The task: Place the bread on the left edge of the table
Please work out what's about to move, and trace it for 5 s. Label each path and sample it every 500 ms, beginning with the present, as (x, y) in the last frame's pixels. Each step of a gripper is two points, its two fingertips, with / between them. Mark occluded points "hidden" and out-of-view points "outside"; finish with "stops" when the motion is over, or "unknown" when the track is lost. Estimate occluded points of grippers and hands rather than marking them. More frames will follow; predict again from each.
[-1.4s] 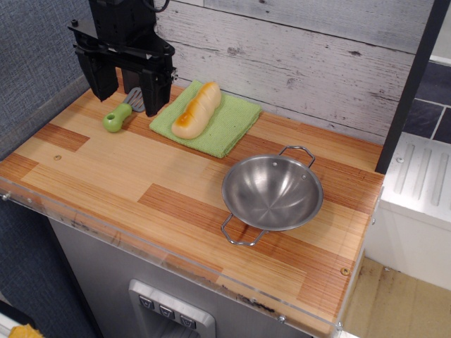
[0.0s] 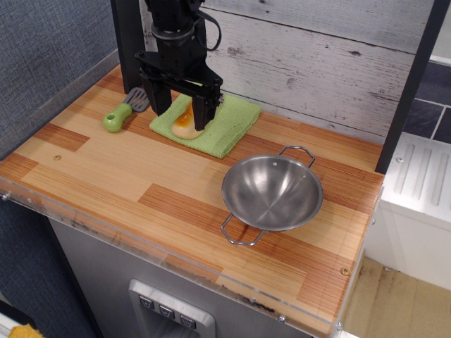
toy bread loaf: (197, 111) (197, 111) (195, 110) (196, 111) (137, 86) (62, 101) (41, 118) (40, 132) (47, 141) (51, 145) (51, 145)
black robot gripper: (161, 113)/(202, 128) (171, 114)/(210, 126) (172, 115)/(202, 126) (173, 115)/(202, 124) (111, 90)/(141, 99) (33, 106)/(64, 113) (12, 126)/(44, 134) (13, 140)/(45, 149) (21, 153)/(57, 163) (20, 144)/(60, 157) (37, 139)/(81, 149)

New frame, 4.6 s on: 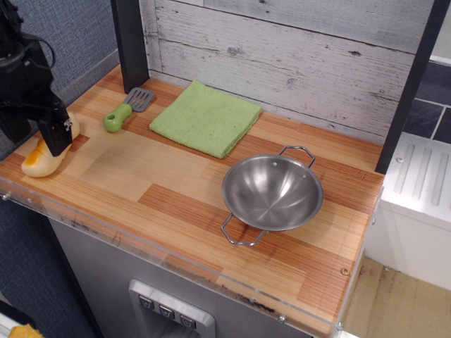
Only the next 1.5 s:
black robot gripper: (18, 140)/(59, 154) (42, 138)/(87, 148) (61, 137)/(106, 151) (61, 131)/(106, 150)

